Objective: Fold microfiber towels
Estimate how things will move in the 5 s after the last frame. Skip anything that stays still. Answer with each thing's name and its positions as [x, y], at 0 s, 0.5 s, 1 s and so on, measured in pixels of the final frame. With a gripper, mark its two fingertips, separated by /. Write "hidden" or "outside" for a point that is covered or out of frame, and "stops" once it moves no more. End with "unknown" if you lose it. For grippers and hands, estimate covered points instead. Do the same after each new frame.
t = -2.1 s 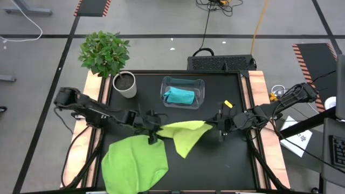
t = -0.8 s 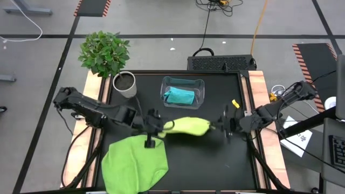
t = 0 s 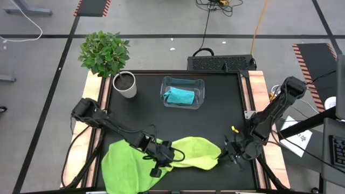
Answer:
yellow microfiber towel: [194, 153] [196, 164] [196, 164] [196, 164] [196, 164] [196, 164] [196, 164] [196, 164] [196, 164] [196, 164] [195, 162]
left gripper: [172, 166]/[172, 167] [176, 168]/[170, 177] [174, 155]/[170, 165] [171, 143]/[169, 153] [168, 146]/[167, 154] [168, 147]/[167, 153] [168, 147]/[167, 152] [168, 147]/[167, 152] [170, 147]/[170, 149] stops
right gripper: [217, 157]/[218, 158] [216, 163]/[220, 169] [214, 156]/[217, 162] [212, 149]/[214, 155] [214, 147]/[215, 153] [218, 145]/[218, 150] [219, 146]/[218, 151] [220, 146]/[219, 151] [220, 148]/[219, 151] [217, 147]/[217, 148] [214, 144]/[214, 146]

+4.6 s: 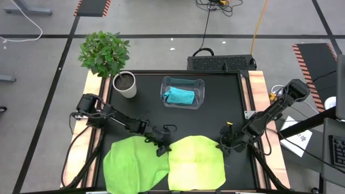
yellow microfiber towel: [196, 164] [194, 161] [193, 158] [191, 155] [191, 159] [191, 163] [192, 166] stops
left gripper: [172, 149]/[171, 151] [170, 146]/[170, 148] [169, 143]/[168, 144] [167, 140]/[167, 141] [167, 150]/[166, 151] [167, 159]/[166, 160] [166, 168]/[164, 170] [168, 167]/[164, 173] [173, 156]/[168, 164] [175, 148]/[172, 156] [174, 149]/[171, 157]
right gripper: [216, 146]/[216, 147] [214, 144]/[214, 145] [211, 142]/[211, 143] [209, 140]/[209, 141] [211, 147]/[211, 149] [213, 155]/[214, 156] [217, 162]/[217, 164] [217, 166]/[220, 170] [214, 162]/[220, 168] [213, 158]/[220, 165] [220, 159]/[219, 172]

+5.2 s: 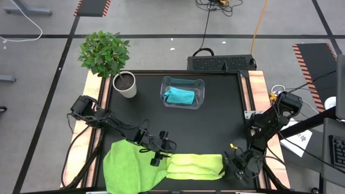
left gripper: [174, 149]/[170, 158] [172, 156]/[168, 163] [172, 158]/[169, 164] [172, 160]/[170, 165] [172, 165]/[167, 172] [171, 164]/[168, 172] [170, 163]/[168, 171] [170, 163]/[168, 172] [171, 164]/[169, 173] stops
right gripper: [223, 160]/[218, 175] [222, 161]/[216, 173] [213, 169]/[217, 175] [212, 167]/[216, 173] [212, 166]/[215, 172] [211, 164]/[214, 170] stops

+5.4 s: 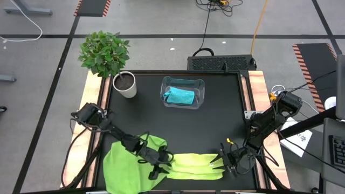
yellow microfiber towel: [195, 167] [195, 167] [195, 167] [195, 167] [195, 167] [195, 167] [192, 169] [192, 170] [191, 165] [190, 161] [190, 157]
left gripper: [173, 166]/[170, 174] [173, 164]/[170, 172] [172, 162]/[170, 170] [171, 163]/[170, 170] [171, 164]/[170, 171] [172, 164]/[171, 170] [168, 176]/[168, 178] [169, 174]/[168, 176] [169, 172]/[168, 174] [169, 170]/[169, 172] [169, 168]/[169, 170]
right gripper: [210, 163]/[212, 169] [210, 163]/[212, 168] [210, 162]/[212, 168] [210, 162]/[212, 168] [210, 162]/[212, 168] [210, 162]/[212, 168] [211, 158]/[213, 165] [211, 162]/[211, 163] [210, 154]/[210, 155] [209, 147]/[209, 148] [208, 140]/[208, 141]

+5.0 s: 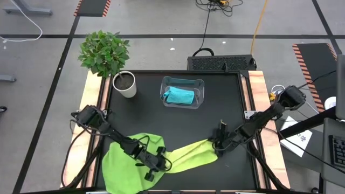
left gripper: [169, 168]/[169, 170] [169, 165]/[166, 171] [177, 149]/[176, 153] [176, 152]/[175, 155] [176, 152]/[176, 154] stops
right gripper: [208, 140]/[208, 141] [208, 138]/[209, 140] [208, 145]/[209, 147] [210, 150]/[211, 151] [212, 148]/[211, 153] [214, 144]/[211, 154] [217, 151]/[217, 160] [219, 153]/[219, 161] [219, 151]/[217, 159] stops

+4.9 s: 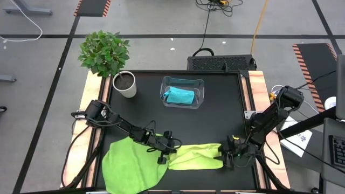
left gripper: [177, 151]/[176, 153] [177, 148]/[177, 150] [177, 147]/[177, 148] [177, 147]/[177, 149] [177, 147]/[176, 149] [177, 148]/[176, 150] [178, 146]/[176, 151] [179, 143]/[176, 150] [178, 141]/[175, 148] [177, 139]/[174, 147] [177, 136]/[174, 145]
right gripper: [218, 150]/[213, 158] [224, 156]/[226, 167] [224, 160]/[226, 171] [222, 158]/[225, 169] [221, 155]/[225, 167] [220, 150]/[222, 161] [218, 140]/[215, 151] [213, 136]/[212, 148] [213, 135]/[213, 146] stops

